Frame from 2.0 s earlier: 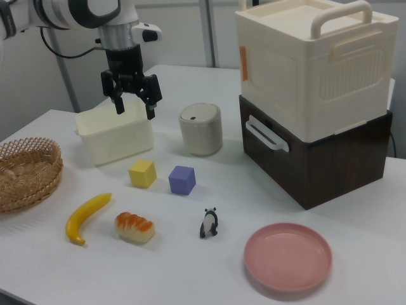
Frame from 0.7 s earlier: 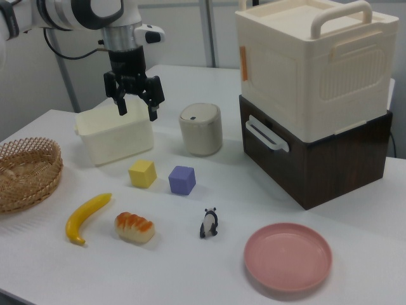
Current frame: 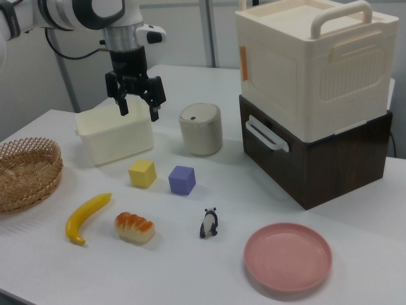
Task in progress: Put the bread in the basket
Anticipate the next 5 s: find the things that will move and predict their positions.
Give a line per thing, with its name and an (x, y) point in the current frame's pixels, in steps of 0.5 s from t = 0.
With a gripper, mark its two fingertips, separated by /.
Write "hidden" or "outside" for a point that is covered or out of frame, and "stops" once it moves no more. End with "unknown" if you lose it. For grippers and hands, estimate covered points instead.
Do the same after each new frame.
bread roll: (134, 227) (134, 227) (134, 227) (134, 227) (134, 227) (134, 227) (134, 227) (134, 227) (134, 227) (134, 227) (135, 219)
gripper: (155, 121)/(127, 116) (156, 121)/(129, 116) (157, 121)/(129, 116) (157, 122)/(130, 117) (154, 129)/(127, 124) (140, 145)/(106, 143) (146, 160)/(110, 170) (146, 188)/(117, 203) (149, 208)/(123, 225) (150, 219)/(127, 235) (145, 224)/(135, 232)

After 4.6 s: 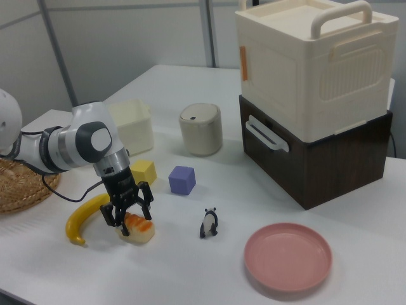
bread roll: (134, 227) (135, 216) (134, 200) (132, 175) (129, 150) (96, 145) (51, 148) (5, 151) (14, 158) (28, 166) (41, 173)
gripper: (149, 221)/(128, 235) (145, 223)/(135, 230) (141, 200)/(130, 205) (131, 176)/(118, 178) (140, 150)/(130, 147) (105, 136)/(95, 132) (27, 141)/(15, 139) (2, 150)/outside (12, 151)/outside (36, 142)/(12, 139) (108, 128)/(88, 121)

